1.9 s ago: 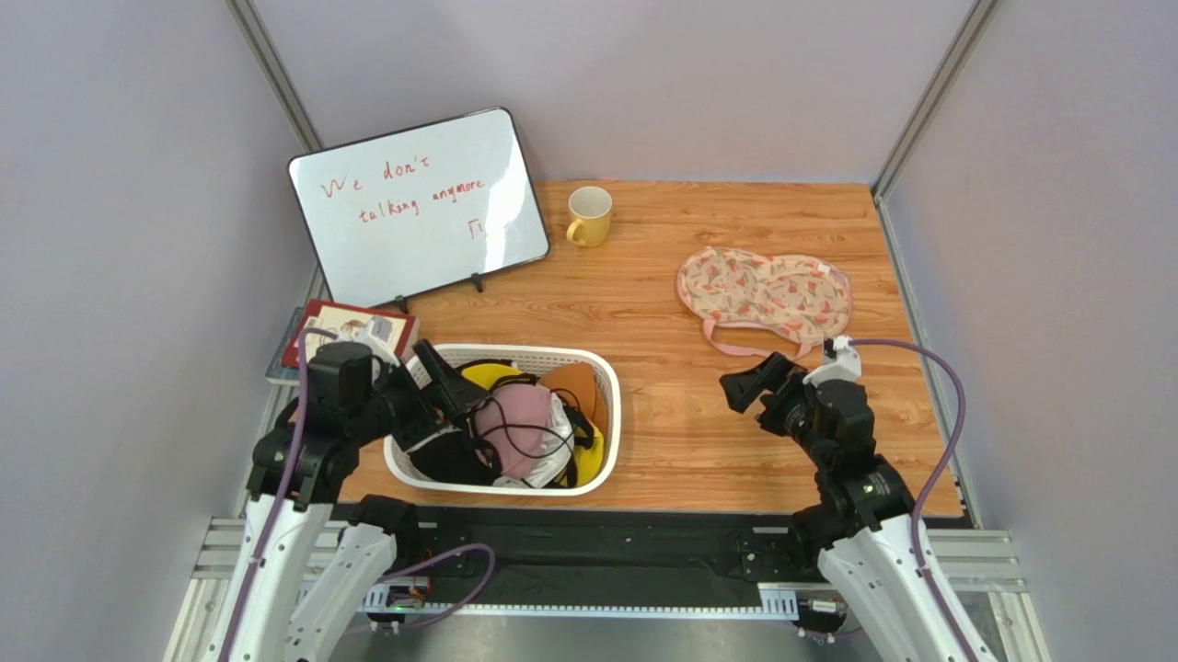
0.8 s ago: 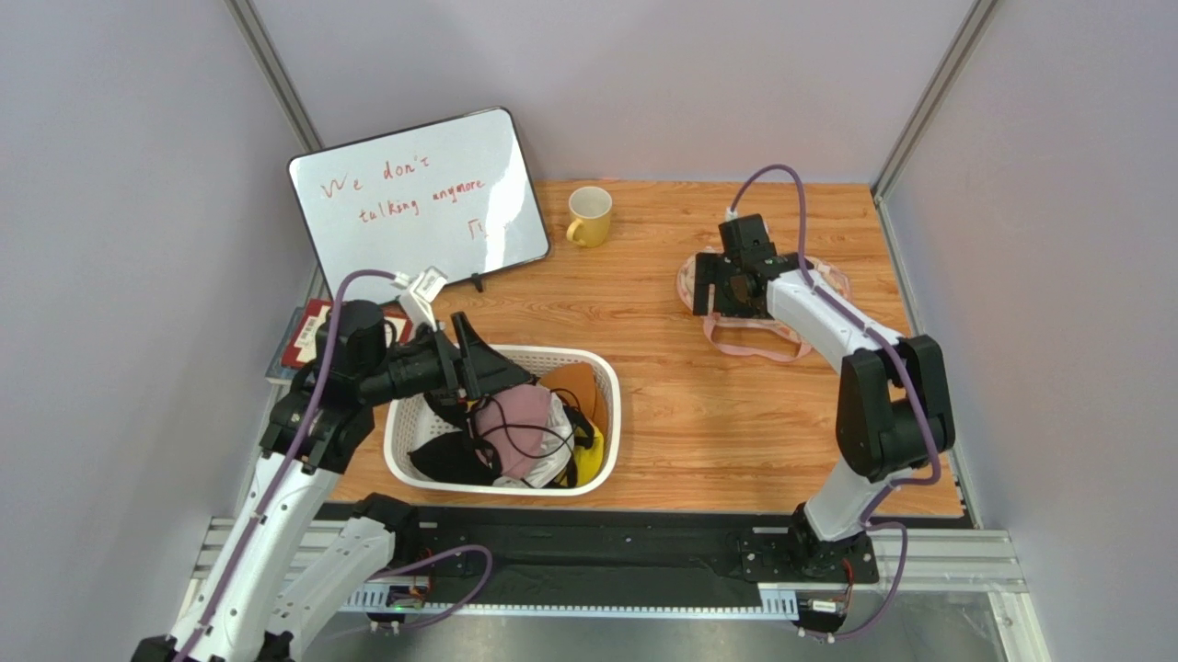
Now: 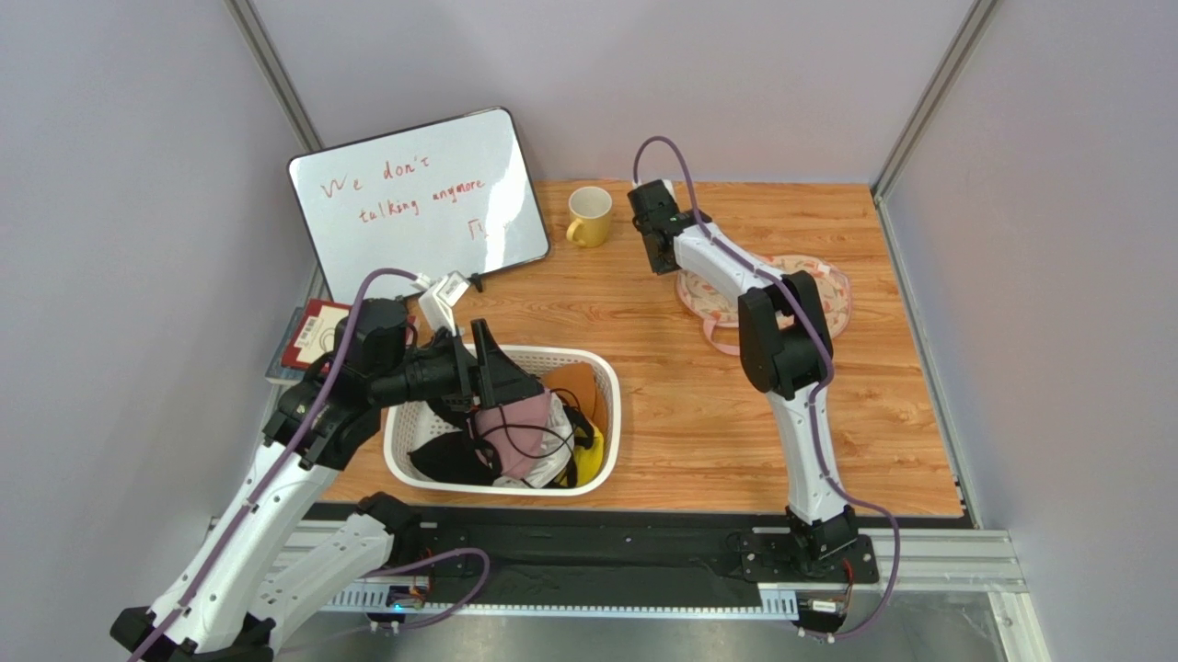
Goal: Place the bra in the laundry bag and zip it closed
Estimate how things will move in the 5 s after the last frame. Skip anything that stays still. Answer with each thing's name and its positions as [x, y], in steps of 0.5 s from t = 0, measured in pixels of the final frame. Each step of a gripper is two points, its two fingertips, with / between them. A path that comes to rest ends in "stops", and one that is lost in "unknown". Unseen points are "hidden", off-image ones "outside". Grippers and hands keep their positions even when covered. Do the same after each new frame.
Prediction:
floral mesh laundry bag: [764, 296] [766, 298] [778, 300] [782, 306] [747, 331] [742, 329] [743, 330] [761, 336] [857, 356] [774, 308] [739, 294]
robot's left gripper: [518, 388]/[542, 386] [517, 391]/[540, 389] [517, 395]/[541, 394] [520, 395]/[543, 393] [568, 391]/[591, 395] [586, 393]/[609, 398] [583, 391]/[606, 397] [580, 394]/[603, 399] [581, 394]/[603, 399] [565, 397]/[588, 403] [564, 401]/[589, 405]
robot's right gripper: [675, 267]/[681, 265] [669, 279]/[693, 272] [689, 291]/[707, 285] [704, 295]/[704, 295] [674, 345]/[716, 344] [738, 361]/[757, 382] [749, 345]/[762, 365] [786, 344]/[786, 344] [825, 290]/[825, 290] [709, 295]/[709, 295] [706, 350]/[739, 339]

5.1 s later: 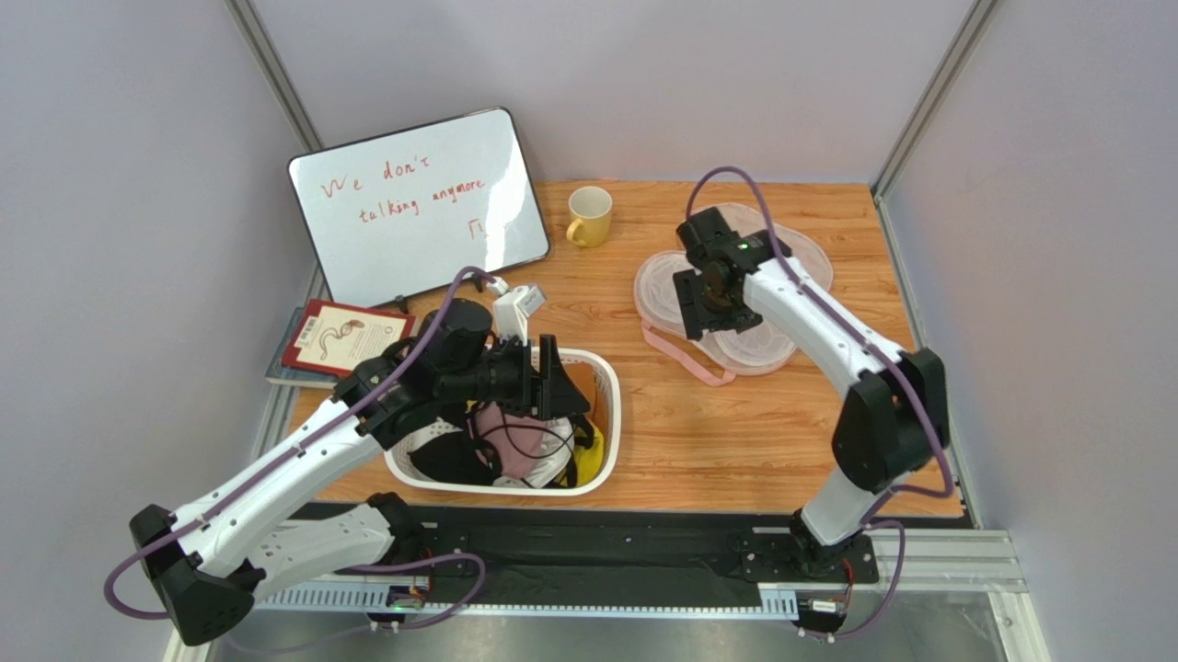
floral mesh laundry bag: [734, 292] [734, 292] [742, 309] [747, 325] stops
pink bra with black straps: [519, 427] [519, 427] [519, 427] [519, 427] [519, 427] [519, 427] [515, 426] [511, 424] [504, 408] [507, 399] [556, 400]
robot's left gripper: [564, 401]/[589, 405] [548, 395]/[578, 399] [503, 394]/[540, 396] [535, 406]/[558, 410] [527, 397]/[557, 408] [525, 400]/[556, 413] [525, 403]/[538, 408] [514, 395]/[514, 395] [480, 359]/[480, 359] [491, 364]/[491, 364] [546, 346]/[546, 346]
robot's right gripper: [702, 337]/[739, 330] [707, 327]/[731, 330] [739, 362]/[759, 375] [722, 355]/[743, 375] [726, 335]/[762, 354] [724, 354]/[761, 371] [722, 357]/[759, 372] [721, 359]/[758, 373] [687, 377]/[720, 380] [606, 424]/[623, 401] [549, 424]/[577, 384]

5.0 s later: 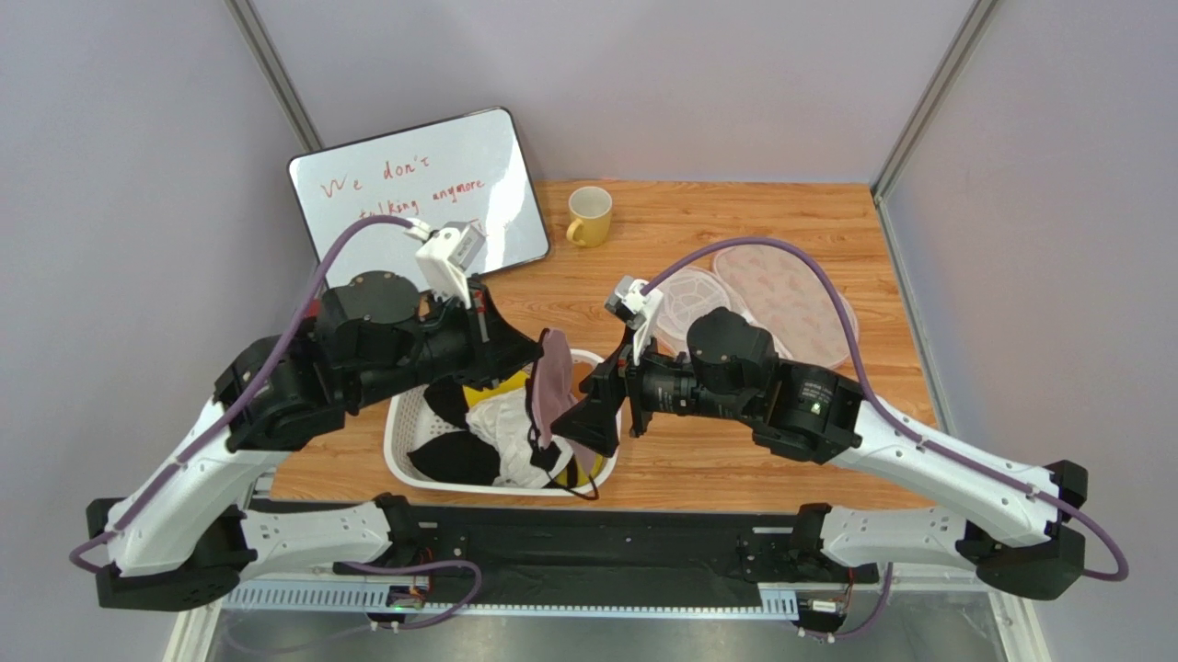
pink bra with black straps: [556, 401] [554, 395] [573, 389] [737, 312] [761, 351] [766, 363] [780, 348] [736, 341] [742, 341] [730, 323] [717, 329]
robot's left gripper: [542, 348]/[542, 348] [540, 337]/[540, 337] [532, 332]/[538, 332] [465, 323]/[487, 325] [495, 334]/[516, 337] [503, 338]/[523, 342] [506, 339]/[527, 343] [509, 343]/[530, 347] [521, 354]/[543, 358] [522, 355]/[544, 359] [532, 332]/[560, 331]
robot's right gripper: [552, 424]/[579, 385] [513, 402]/[561, 366] [567, 352]/[568, 352] [729, 271]/[729, 271] [782, 289]/[782, 289] [781, 294]/[781, 294] [789, 279]/[789, 279] [716, 292]/[716, 292] [703, 287]/[703, 287] [699, 257]/[699, 257] [670, 286]/[706, 288]

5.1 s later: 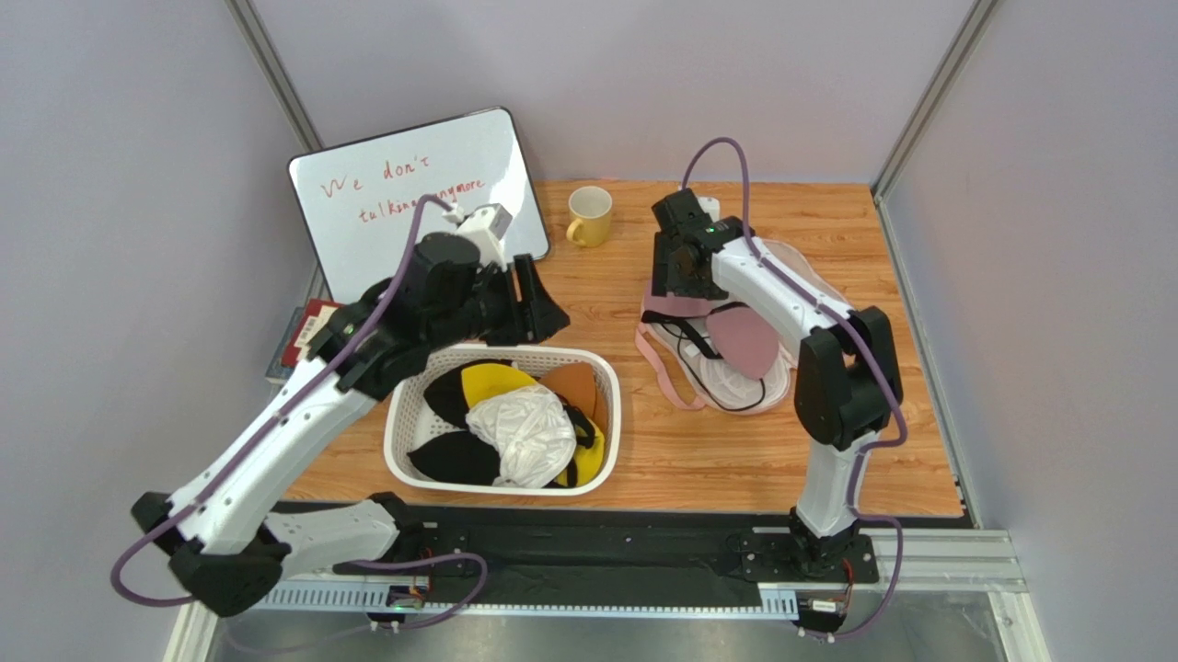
pink bra with black straps: [716, 329] [712, 322] [712, 322] [712, 322] [712, 322] [709, 317] [709, 306] [721, 297] [720, 284] [721, 296] [724, 311]
robot's left gripper: [542, 321]/[570, 320] [654, 276]/[678, 273] [646, 285]/[671, 284] [646, 301]/[664, 300] [661, 301]/[661, 301] [661, 302]/[661, 302] [665, 301]/[665, 301] [677, 276]/[677, 276] [667, 294]/[667, 294] [665, 301]/[665, 301] [678, 321]/[691, 318]
robot's right gripper: [672, 293]/[711, 296] [756, 324]/[790, 348] [757, 351]/[778, 373] [756, 362]/[768, 374] [750, 355]/[770, 376] [745, 339]/[761, 359] [761, 320]/[761, 320] [774, 280]/[774, 280] [760, 252]/[760, 252] [732, 337]/[732, 337] [719, 374]/[719, 374]

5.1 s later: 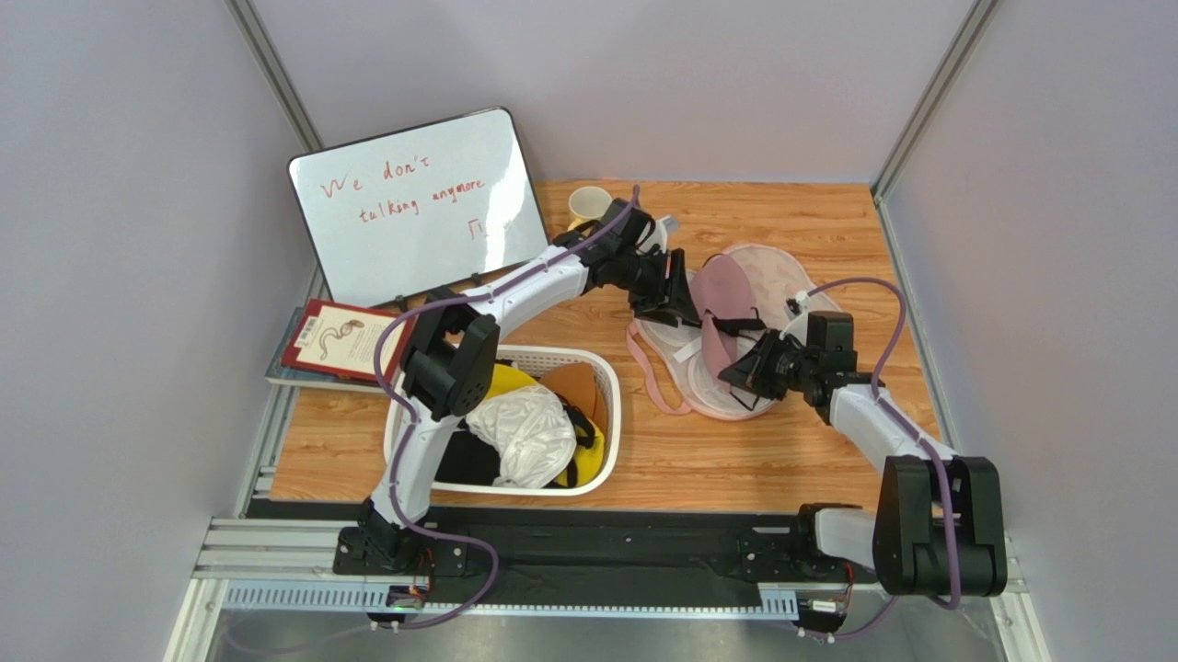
pink bra with black straps: [725, 314] [730, 323] [734, 332] [731, 341] [727, 346] [727, 347] [727, 348] [727, 348] [727, 347] [718, 343] [705, 350]
robot's left gripper: [679, 324]/[699, 320] [708, 312]/[733, 309] [718, 342]/[718, 342] [700, 366]/[700, 366] [704, 363]/[704, 363] [678, 351]/[705, 348] [674, 308]/[700, 304] [683, 325]/[706, 322] [693, 323]/[697, 322] [679, 311]/[679, 311] [659, 330]/[659, 330]
robot's right gripper: [722, 376]/[722, 376] [727, 385]/[729, 386] [725, 389]/[746, 402] [746, 386]/[768, 416] [745, 387]/[762, 412] [749, 378]/[760, 390] [755, 343]/[767, 353] [756, 346]/[768, 357] [758, 343]/[770, 353] [756, 350]/[769, 360] [754, 358]/[767, 368]

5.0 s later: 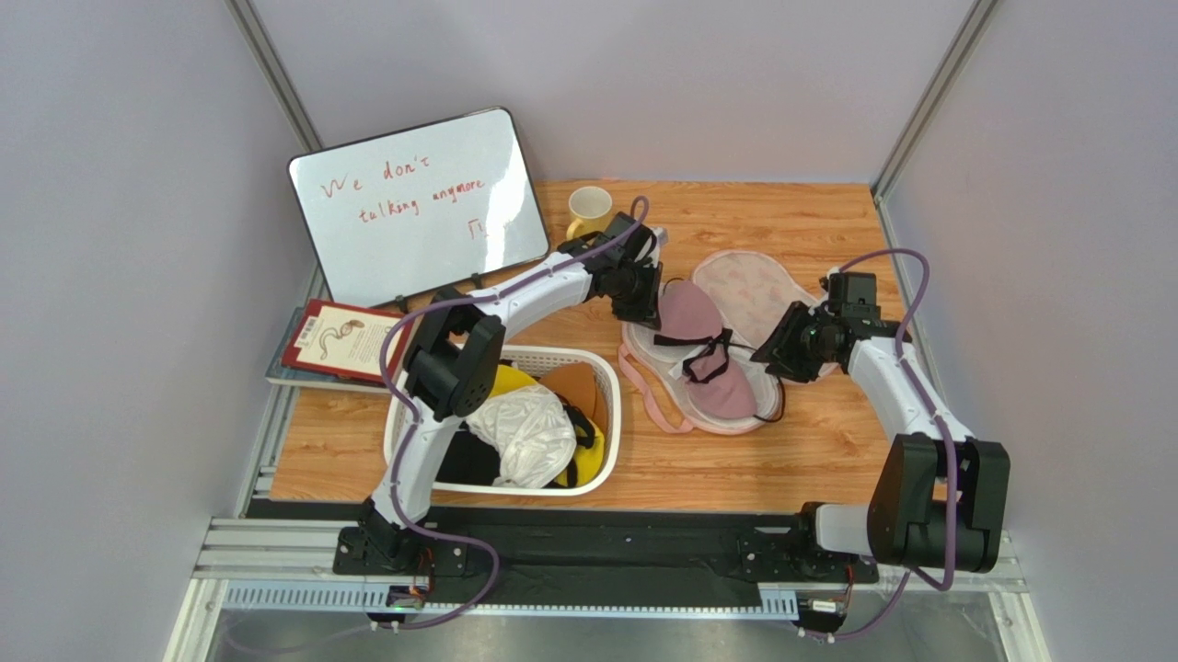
robot's right gripper: [754, 358]/[767, 368] [746, 366]/[760, 375] [742, 371]/[758, 380] [742, 392]/[763, 405] [731, 406]/[745, 422] [727, 392]/[738, 407] [726, 397]/[735, 411] [738, 402]/[739, 403] [757, 361]/[757, 361] [760, 367]/[760, 367] [752, 367]/[774, 377]

